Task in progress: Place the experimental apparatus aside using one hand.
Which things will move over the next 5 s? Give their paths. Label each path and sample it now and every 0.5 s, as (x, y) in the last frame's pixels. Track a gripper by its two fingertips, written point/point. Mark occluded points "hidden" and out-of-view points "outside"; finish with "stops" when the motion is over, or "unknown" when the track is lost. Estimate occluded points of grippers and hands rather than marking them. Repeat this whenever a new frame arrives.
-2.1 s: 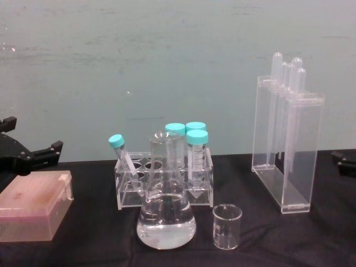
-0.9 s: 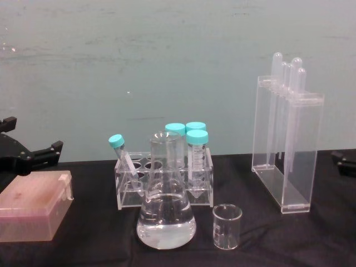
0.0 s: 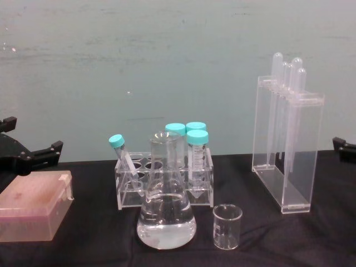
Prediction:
right gripper: (337, 143)/(355, 124) (320, 131)/(355, 112) (302, 114)/(350, 96) (290, 100)/(341, 85) (281, 91)/(332, 80) (273, 87)/(323, 78) (273, 86)/(324, 78) (273, 87)/(323, 80) (271, 89)/(321, 83) (269, 92)/(319, 86) (267, 94)/(317, 87)

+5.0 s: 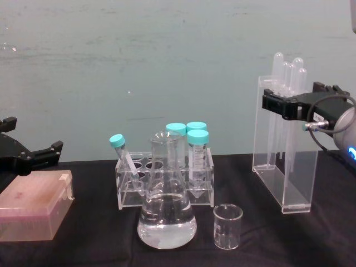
clear acrylic pipette rack: (286, 138) (286, 138) (286, 138) (285, 138) (285, 137) (285, 137) (282, 137) (280, 137) (282, 136) (285, 134) (290, 131)
right gripper: (267, 94)/(317, 87) (267, 93)/(317, 87) (268, 93)/(317, 87) (265, 93)/(314, 87) (264, 94)/(311, 88) (264, 94)/(311, 88) (269, 93)/(306, 88) (271, 92)/(304, 88) (273, 90)/(306, 86) (276, 87)/(309, 83) (280, 83)/(312, 80)

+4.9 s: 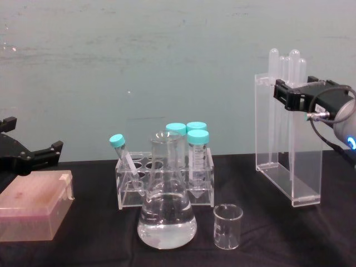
clear acrylic pipette rack: (288, 132) (295, 127) (303, 122) (317, 119) (330, 117) (341, 116) (348, 114) (351, 114) (353, 114) (353, 117) (353, 121)
right gripper: (279, 84)/(311, 81) (286, 79)/(319, 76) (294, 75)/(327, 71) (308, 71)/(342, 67) (325, 69)/(351, 66) (341, 68)/(355, 64) (355, 67)/(355, 63) outside outside outside outside

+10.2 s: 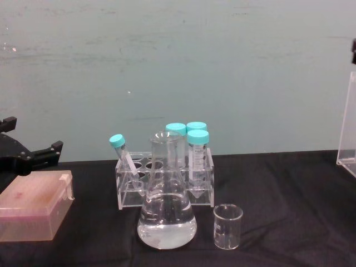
right gripper: (355, 45)/(355, 37) (320, 72)/(334, 60) (286, 99)/(311, 84) (260, 126)/(290, 108) (245, 154)/(272, 131) (229, 179)/(251, 148) (220, 197)/(240, 162) (216, 208)/(235, 172) (213, 217)/(230, 181) (210, 224)/(227, 188) (211, 229)/(228, 192)

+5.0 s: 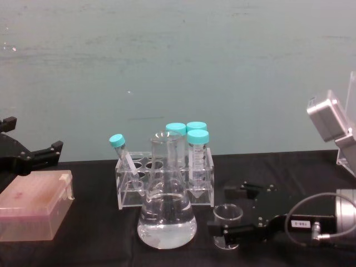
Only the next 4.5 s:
small glass beaker: (228, 226) (228, 226) (228, 226) (228, 226) (228, 226) (228, 226) (228, 223) (230, 215) (236, 202) (250, 183)
right gripper: (211, 229)/(228, 192) (209, 232)/(225, 196) (208, 233)/(225, 198) (208, 232)/(224, 199) (209, 231)/(223, 200) (209, 229)/(222, 202) (211, 226)/(221, 205) (215, 217)/(224, 199) (221, 204)/(231, 187) (236, 182)/(247, 168)

